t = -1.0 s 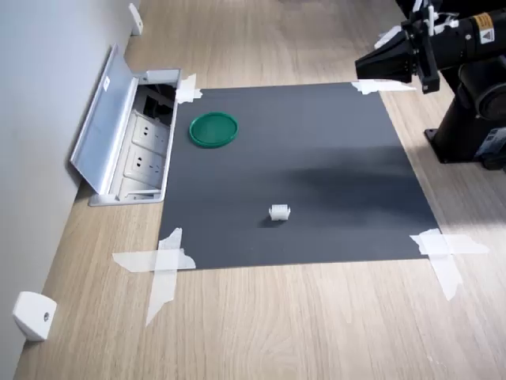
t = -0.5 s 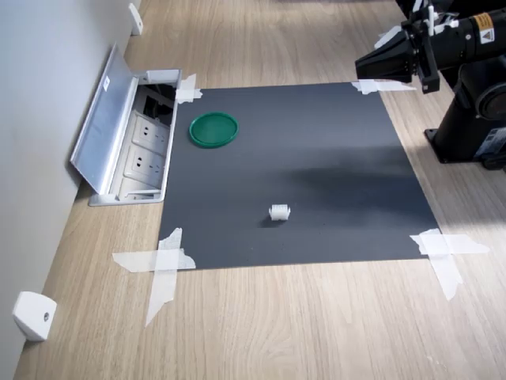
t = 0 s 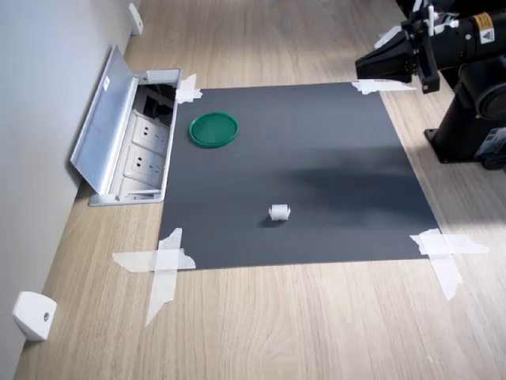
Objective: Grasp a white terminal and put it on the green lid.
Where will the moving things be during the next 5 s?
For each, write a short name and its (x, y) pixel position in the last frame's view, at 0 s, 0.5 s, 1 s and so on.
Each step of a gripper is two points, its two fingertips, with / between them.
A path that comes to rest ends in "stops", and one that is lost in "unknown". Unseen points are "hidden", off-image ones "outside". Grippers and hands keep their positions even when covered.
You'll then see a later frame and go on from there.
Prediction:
white terminal: (279, 212) (279, 212) (279, 212) (279, 212) (279, 212) (279, 212) (279, 212) (279, 212) (279, 212) (279, 212) (274, 200)
gripper: (358, 72)/(358, 72) (358, 72)/(358, 72) (357, 49)/(357, 49) (342, 61)/(342, 61) (328, 74)/(328, 74) (309, 99)/(298, 84) (308, 172)/(289, 148) (288, 199)/(276, 174) (292, 217)/(280, 190) (286, 220)/(277, 198) (280, 213)/(278, 208)

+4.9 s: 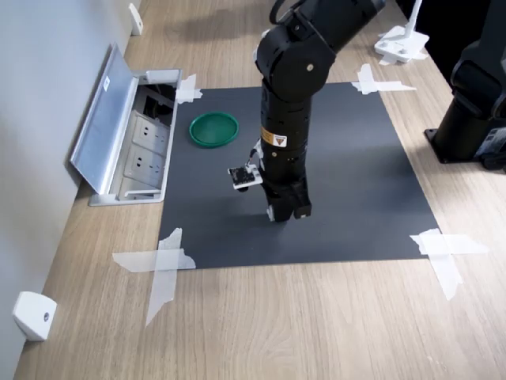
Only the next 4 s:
white terminal: (277, 212) (258, 154) (236, 115) (218, 112) (215, 117) stops
gripper: (280, 214)/(278, 208) (266, 165)/(265, 161) (236, 114)/(235, 111) (218, 116)/(218, 113) (217, 119)/(217, 115) (207, 92)/(207, 78) outside (335, 29)/(335, 29) (362, 53)/(362, 53)

